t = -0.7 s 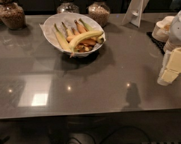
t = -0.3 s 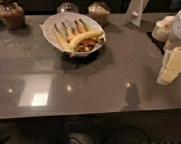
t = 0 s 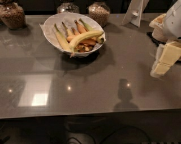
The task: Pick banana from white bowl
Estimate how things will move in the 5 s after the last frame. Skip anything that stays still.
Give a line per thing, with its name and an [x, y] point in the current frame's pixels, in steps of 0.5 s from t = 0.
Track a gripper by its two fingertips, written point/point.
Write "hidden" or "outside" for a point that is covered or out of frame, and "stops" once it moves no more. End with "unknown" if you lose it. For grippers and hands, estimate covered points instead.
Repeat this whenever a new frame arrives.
robot gripper with cream fingers: [153, 75]/[150, 25] [128, 58]/[120, 9] [118, 51]/[110, 3] [116, 50]/[109, 2] [109, 48]/[103, 2] [101, 46]/[96, 5] [94, 45]/[90, 13] [88, 45]/[85, 21] [87, 45]/[83, 26] [87, 45]/[83, 30] [87, 42]/[84, 33]

